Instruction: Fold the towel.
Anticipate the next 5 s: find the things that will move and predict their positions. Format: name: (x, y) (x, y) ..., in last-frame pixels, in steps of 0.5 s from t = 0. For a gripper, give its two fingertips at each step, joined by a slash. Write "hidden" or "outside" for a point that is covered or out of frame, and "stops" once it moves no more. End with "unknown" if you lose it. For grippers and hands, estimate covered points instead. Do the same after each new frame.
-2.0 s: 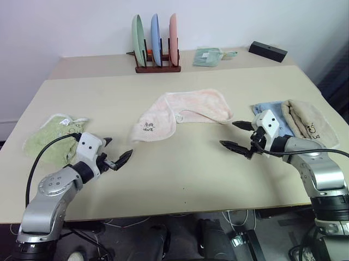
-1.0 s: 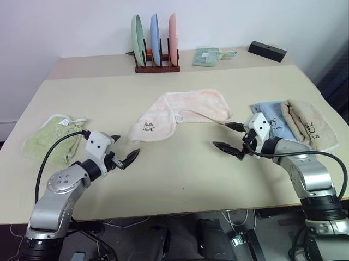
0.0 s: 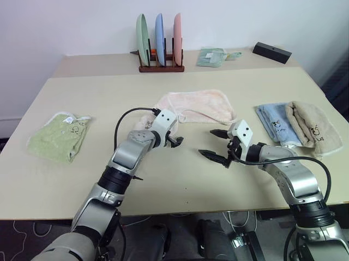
pink towel: (183, 113) (182, 115) (174, 132) (159, 145) (158, 144) (155, 145) (158, 130) (164, 54) (169, 86) (181, 145) (155, 69)
left gripper: (160, 129)/(183, 138) (166, 133)/(170, 134) (143, 169)/(147, 172) (109, 177)/(113, 179) (112, 170)/(117, 172) (112, 173)/(117, 176) (107, 147)/(111, 150) (80, 30)/(84, 33) (96, 77)/(100, 79) (113, 166)/(117, 169) (63, 37)/(66, 40)
right gripper: (209, 131)/(198, 150) (211, 130)/(199, 148) (216, 119)/(204, 139) (228, 108)/(220, 130) (213, 104)/(217, 128) (211, 119)/(213, 124) (221, 108)/(223, 112) (246, 28)/(246, 34) (247, 66)/(248, 71) (249, 142)/(251, 145) (243, 38)/(243, 41)

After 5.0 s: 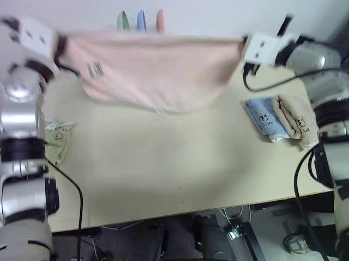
pink towel: (155, 69) (143, 99) (170, 158) (165, 152) (160, 147) (161, 145) (163, 144) (165, 143) (165, 143) (165, 141) (184, 144)
left gripper: (63, 37)/(66, 40) (75, 99)/(79, 101) (98, 171)/(101, 174) (95, 160)/(99, 162) (92, 150)/(96, 151) (94, 146)/(103, 151) (97, 139)/(109, 148) (100, 133)/(116, 145) (150, 138)/(160, 156) (149, 142)/(159, 159) (147, 138)/(157, 154)
right gripper: (243, 38)/(243, 41) (230, 73)/(231, 76) (250, 156)/(251, 159) (237, 136)/(238, 139) (223, 116)/(225, 119) (222, 116)/(223, 123) (223, 128)/(224, 133) (224, 139)/(226, 143) (222, 129)/(226, 136) (228, 131)/(230, 135) (232, 120)/(234, 123)

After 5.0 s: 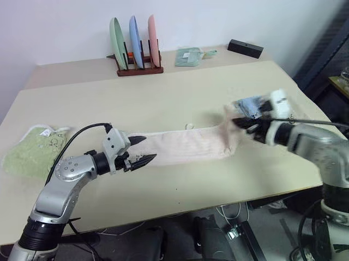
pink towel: (184, 144) (182, 145) (179, 146) (179, 146) (179, 146) (179, 146) (172, 145) (148, 142) (170, 145) stops
left gripper: (147, 138)/(157, 154) (143, 143)/(154, 158) (139, 148)/(151, 162) (133, 162)/(147, 174) (127, 164)/(141, 169) (138, 155)/(143, 150) (127, 152)/(130, 146) (113, 136)/(116, 134) (189, 147)/(192, 150) (175, 148)/(185, 161) (160, 130)/(168, 139)
right gripper: (232, 120)/(234, 123) (220, 125)/(219, 133) (207, 130)/(204, 143) (196, 130)/(196, 134) (192, 133)/(189, 142) (191, 122)/(183, 147) (192, 125)/(185, 150) (202, 123)/(193, 146) (207, 126)/(197, 147) (210, 124)/(200, 144) (204, 121)/(199, 133)

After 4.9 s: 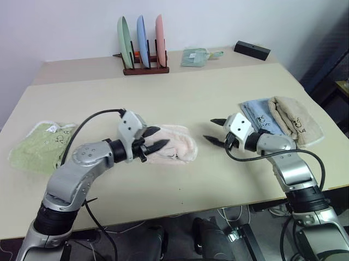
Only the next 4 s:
pink towel: (169, 145) (169, 145) (169, 145) (169, 145) (172, 145) (144, 119) (48, 137) (29, 143) (29, 143)
left gripper: (161, 128)/(170, 140) (157, 135)/(161, 138) (158, 142)/(162, 144) (137, 133)/(152, 135) (156, 143)/(163, 142) (134, 119)/(137, 116) (41, 145)/(41, 142) (41, 151)/(43, 143) (86, 134)/(105, 133)
right gripper: (210, 120)/(203, 135) (184, 127)/(184, 130) (178, 140)/(176, 144) (188, 134)/(181, 155) (194, 134)/(187, 159) (208, 120)/(198, 143) (209, 120)/(198, 142) (207, 121)/(198, 143) (211, 120)/(200, 142)

